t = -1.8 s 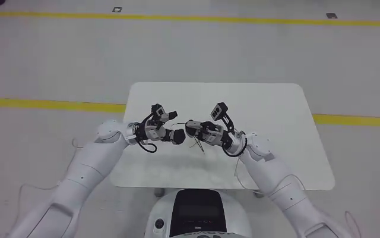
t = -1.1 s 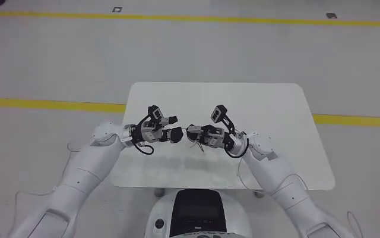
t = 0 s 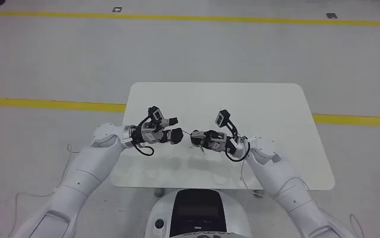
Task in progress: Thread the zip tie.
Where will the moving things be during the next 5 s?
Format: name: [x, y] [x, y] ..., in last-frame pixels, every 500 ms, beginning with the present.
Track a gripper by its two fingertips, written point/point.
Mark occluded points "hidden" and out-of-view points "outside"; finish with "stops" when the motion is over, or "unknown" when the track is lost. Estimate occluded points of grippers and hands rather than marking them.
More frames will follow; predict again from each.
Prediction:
black zip tie: [188, 133] [185, 134] [183, 133] [182, 134] [181, 135] [180, 136] [178, 137] [175, 135] [170, 131] [166, 126] [160, 122]
robot's left gripper: [183, 136]/[176, 120] [182, 135]/[176, 120] [183, 136]/[178, 123] [183, 139]/[180, 127] [183, 138]/[182, 131] [184, 137]/[183, 133] [184, 138]/[183, 134] [183, 137]/[183, 137] [181, 136]/[181, 136] [179, 135]/[179, 135] [167, 116]/[167, 116]
robot's right gripper: [190, 134]/[190, 134] [187, 134]/[186, 134] [185, 134]/[185, 134] [184, 137]/[184, 137] [185, 135]/[184, 136] [184, 136]/[184, 136] [183, 137]/[183, 137] [184, 135]/[184, 137] [195, 124]/[190, 145] stops

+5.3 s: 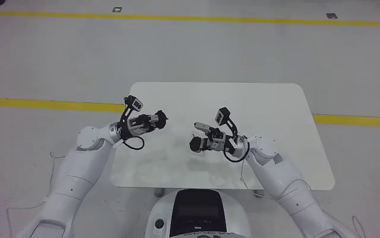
black zip tie: [156, 121] [151, 118] [146, 115] stops
robot's left gripper: [166, 117]/[166, 117] [160, 107]/[160, 107] [155, 110]/[155, 110] stops
robot's right gripper: [196, 123]/[190, 144] [196, 123]/[190, 144] [195, 122]/[190, 144] [176, 133]/[197, 142] [180, 135]/[207, 133] [182, 139]/[209, 133] [177, 146]/[205, 134] [180, 147]/[207, 134] [186, 143]/[209, 131] [197, 142]/[197, 141] [197, 142]/[198, 141]

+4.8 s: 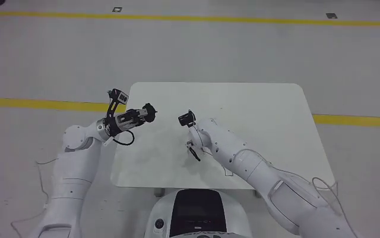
black zip tie: [146, 115] [146, 115] [146, 115] [146, 115] [146, 115] [146, 115] [146, 115] [147, 116] [148, 116] [150, 116] [159, 116]
black zip tie: [198, 142] hidden hidden hidden hidden hidden hidden [191, 138] [196, 130] [200, 122] [199, 115]
robot's left gripper: [155, 110]/[155, 110] [155, 110]/[155, 110] [155, 110]/[155, 110] [155, 110]/[155, 110] [155, 110]/[155, 110] [155, 110]/[155, 110] [155, 110]/[155, 110] [155, 110]/[155, 110] [155, 110]/[155, 110] [155, 110]/[155, 110] [169, 110]/[169, 110]
robot's right gripper: [197, 141]/[197, 141] [196, 142]/[197, 142] [197, 143]/[200, 142] [199, 143]/[199, 143] [198, 142]/[200, 142] [198, 142]/[201, 141] [199, 142]/[199, 142] [197, 136]/[197, 136] [201, 131]/[201, 131] [202, 127]/[202, 127] [199, 107]/[200, 107]

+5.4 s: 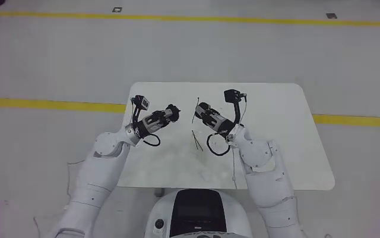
black zip tie: [195, 110] [195, 110] [194, 107] [194, 103] [193, 98] [191, 100] [189, 101] [189, 102] stops
robot's right gripper: [195, 107]/[195, 107] [195, 107]/[195, 107] [194, 104]/[194, 104] [198, 93]/[198, 93] [196, 92]/[196, 92] [192, 97]/[192, 97] stops

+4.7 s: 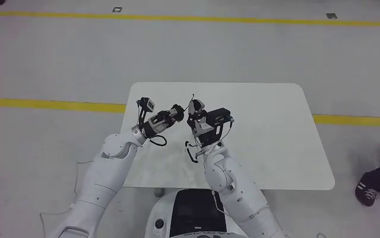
black zip tie: [175, 115] [175, 115] [175, 115] [175, 115] [174, 115] [174, 115] [175, 115] [174, 114] [168, 110] [159, 105] [149, 100]
black zip tie: [188, 105] [189, 105] [188, 107] [187, 107] [185, 108] [185, 108] [186, 107] [186, 107] [179, 101] [167, 92] [156, 84]
robot's left gripper: [182, 109]/[182, 109] [182, 109]/[182, 109] [182, 109]/[182, 109] [182, 109]/[182, 109] [182, 109]/[182, 109] [182, 109]/[182, 109] [182, 109]/[182, 109] [182, 109]/[182, 109] [176, 99]/[175, 99] [168, 95]/[168, 95] [156, 93]/[156, 93]
robot's right gripper: [190, 100]/[190, 100] [190, 100]/[191, 100] [188, 104]/[189, 103] [187, 104]/[187, 104] [186, 103]/[186, 103] [184, 105]/[184, 105] [187, 102]/[190, 102] [175, 111]/[206, 102] [180, 110]/[216, 89] [173, 115]/[204, 86] [173, 117]/[202, 89]

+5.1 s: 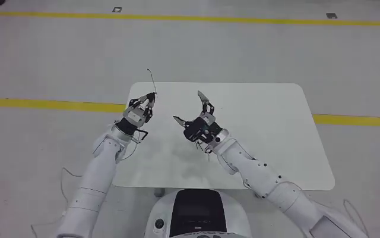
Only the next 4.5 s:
black zip tie: [147, 99] [152, 103] [158, 107] stops
black zip tie: [153, 82] [158, 85] [163, 89] stops
robot's left gripper: [155, 94]/[155, 93] [157, 93]/[157, 93] [165, 100]/[165, 100] stops
robot's right gripper: [173, 118]/[201, 90] [172, 117]/[201, 89] [169, 116]/[199, 89] [169, 111]/[188, 94] [167, 109]/[179, 98] [165, 107]/[172, 100] [166, 104]/[169, 101] [166, 103]/[170, 99] [165, 103]/[171, 98] [167, 101]/[168, 100]

